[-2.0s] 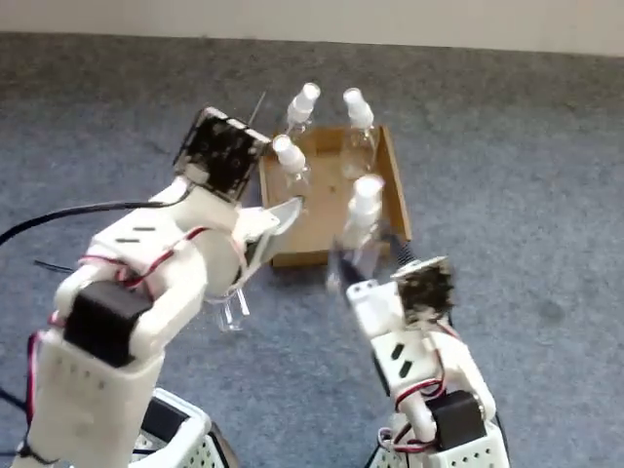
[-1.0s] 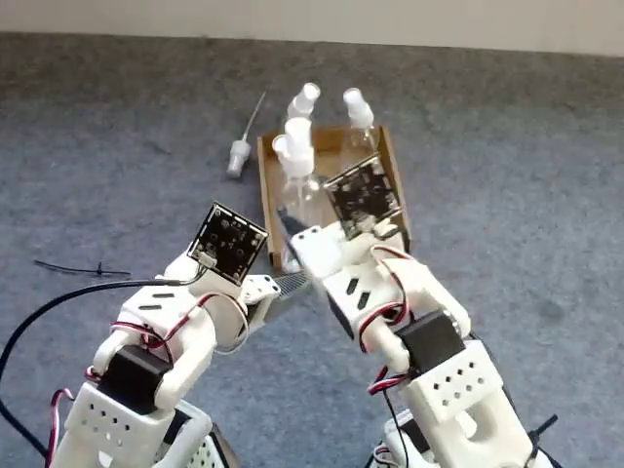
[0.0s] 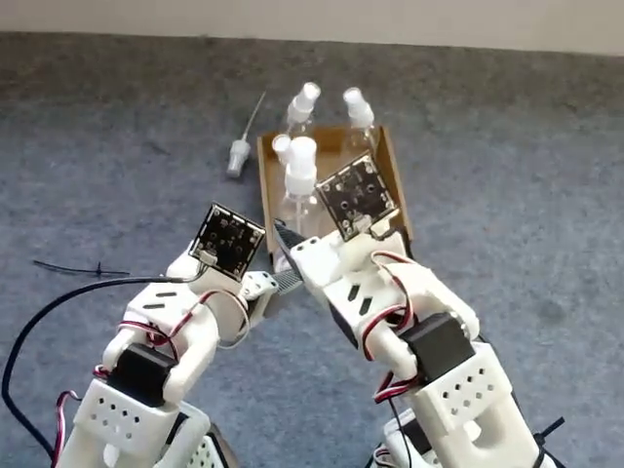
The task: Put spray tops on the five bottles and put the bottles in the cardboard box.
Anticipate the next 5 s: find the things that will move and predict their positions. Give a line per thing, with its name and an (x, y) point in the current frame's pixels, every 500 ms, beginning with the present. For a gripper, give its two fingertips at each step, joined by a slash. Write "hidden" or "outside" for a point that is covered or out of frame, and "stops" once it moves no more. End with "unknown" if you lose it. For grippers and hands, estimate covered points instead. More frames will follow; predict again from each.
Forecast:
clear bottle with white spray top: (295, 208) (331, 176) (352, 177) (369, 174) (364, 176) (362, 178) (362, 179) (365, 177) (365, 177) (367, 177) (370, 175)
left gripper: (246, 241)/(312, 276) (243, 241)/(307, 274) (243, 246)/(294, 272) stops
right gripper: (276, 221)/(324, 197) (311, 185)/(358, 163) (332, 181)/(378, 164) (349, 175)/(393, 165) (345, 176)/(388, 168) (343, 176)/(386, 168) (345, 176)/(385, 169) (348, 175)/(387, 170) (349, 175)/(388, 170) (351, 175)/(390, 169) (353, 172)/(392, 166)

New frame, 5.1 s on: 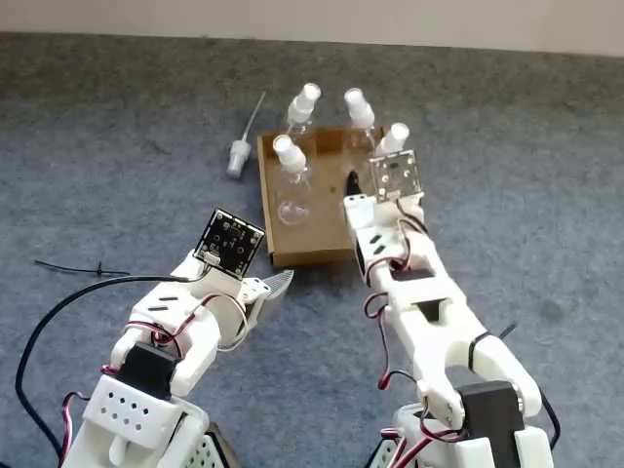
clear bottle with white spray top: (371, 175) (368, 173) (355, 175) stops
clear plastic bottle: hidden hidden hidden (227, 284) (227, 284) (227, 284) hidden hidden hidden (314, 292) hidden
left gripper: (243, 246)/(293, 271) (243, 246)/(293, 271) (243, 246)/(293, 271) (135, 203)/(200, 209) outside outside outside outside outside (42, 165)/(82, 171) (203, 146)/(250, 155)
right gripper: (353, 172)/(393, 166) (352, 155)/(396, 151) (362, 129)/(414, 127) (323, 173)/(375, 156) (207, 285)/(252, 267) (204, 293)/(250, 274) (202, 286)/(247, 268) (209, 282)/(244, 269) (211, 288)/(244, 275) (333, 282)/(372, 271) (500, 251)/(538, 258)

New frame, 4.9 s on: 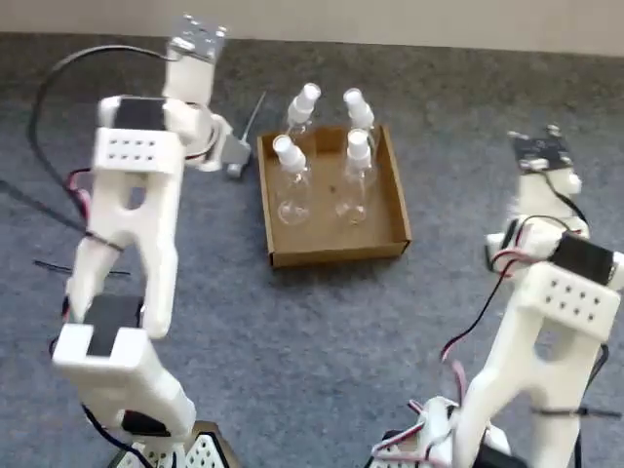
clear plastic bottle: hidden (507, 273) (507, 273) (507, 273) (507, 273) (507, 273) (507, 273) (505, 272) (502, 271) (499, 270) (494, 269)
white spray top with tube: (243, 144) (243, 144) (243, 144) (243, 144) hidden hidden hidden (197, 257) (195, 267) (192, 271) (189, 267)
left gripper: (200, 144)/(248, 153) (216, 152)/(260, 164) (221, 159)/(256, 174) (228, 154)/(254, 163) (216, 162)/(233, 167) (146, 205)/(164, 207) (153, 262)/(172, 264) (191, 260)/(209, 261) (195, 269)/(210, 264) (197, 274)/(208, 268) (195, 271)/(202, 275)
right gripper: (502, 249)/(541, 255) (490, 259)/(527, 266) (490, 259)/(527, 266) (490, 259)/(527, 266) (490, 259)/(527, 266) (490, 259)/(527, 266) (490, 259)/(526, 266) (488, 258)/(524, 265) (486, 258)/(522, 265) (482, 258)/(519, 264) (477, 258)/(513, 262)

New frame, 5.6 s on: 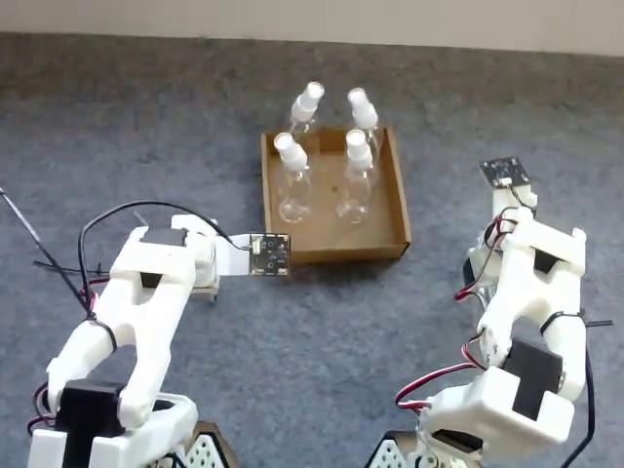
left gripper: (192, 267)/(194, 283) (191, 265)/(194, 281) (193, 254)/(196, 271) (200, 256)/(202, 275) (197, 257)/(202, 277) (182, 246)/(194, 261) (170, 244)/(184, 256) (166, 245)/(180, 257) (168, 249)/(182, 261) (168, 250)/(182, 262) (159, 237)/(176, 249)
right gripper: (471, 257)/(507, 260) (471, 257)/(507, 260) (471, 257)/(507, 260) (471, 257)/(507, 260) (472, 263)/(508, 267) (474, 279)/(509, 283) (477, 284)/(512, 290) (485, 263)/(521, 270) (483, 254)/(519, 261) (475, 259)/(511, 266) (467, 236)/(506, 240)

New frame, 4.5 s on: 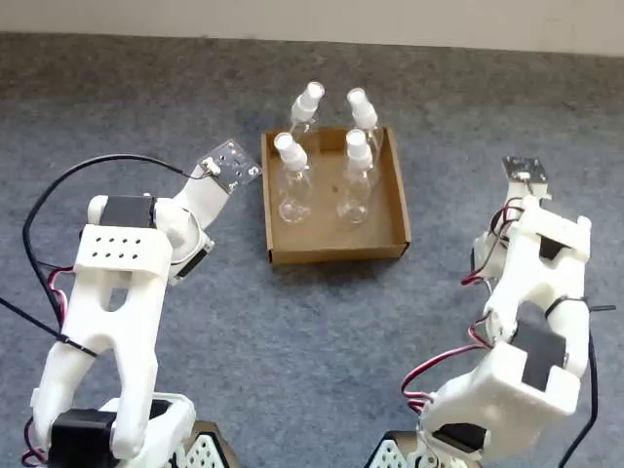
clear plastic bottle: hidden hidden (478, 229) (353, 268) (324, 276) stops
white spray top with tube: hidden hidden hidden (172, 153) (264, 143) (315, 147) (330, 154) (339, 162) (343, 173) (339, 194) (313, 220)
left gripper: (168, 250)/(182, 262) (159, 237)/(176, 249) (150, 225)/(170, 237) (161, 140)/(194, 148) (254, 111)/(295, 120) (309, 113)/(345, 125) (325, 119)/(361, 134) (333, 127)/(371, 143) (339, 141)/(374, 155) (336, 164)/(368, 178) (300, 192)/(334, 204)
right gripper: (475, 259)/(511, 266) (467, 236)/(506, 240) (459, 212)/(501, 215) (334, 265)/(375, 242) (297, 271)/(339, 244) (297, 270)/(339, 242) stops

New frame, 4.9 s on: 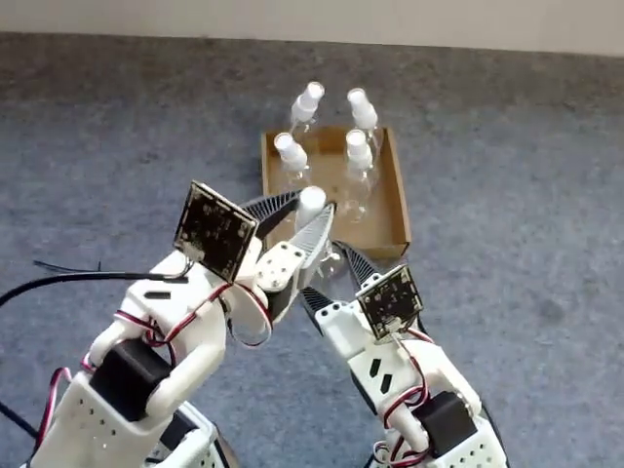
clear plastic bottle: (328, 276) (333, 270) (334, 268) (334, 244) (333, 185) (301, 196) (290, 200) (282, 208) (272, 219) (281, 198) (301, 231)
white spray top with tube: (311, 219) (321, 225) (325, 225) (328, 195) (335, 124) (297, 130) (280, 134) (262, 141) (246, 151) (284, 136) (293, 166)
left gripper: (301, 192)/(333, 204) (297, 191)/(334, 206) (286, 187)/(323, 205) (270, 197)/(309, 217) (246, 228)/(296, 249) (244, 236)/(296, 259) (241, 234)/(296, 260) (244, 237)/(303, 278) (246, 240)/(300, 284) (199, 239)/(267, 253) (176, 238)/(253, 243)
right gripper: (295, 272)/(335, 242) (299, 260)/(339, 223) (299, 257)/(341, 219) (300, 230)/(347, 199) (302, 161)/(360, 148) (268, 168)/(321, 148) (252, 173)/(307, 149) (243, 183)/(296, 159) (232, 192)/(283, 169) (251, 167)/(309, 151) (265, 201)/(317, 178)

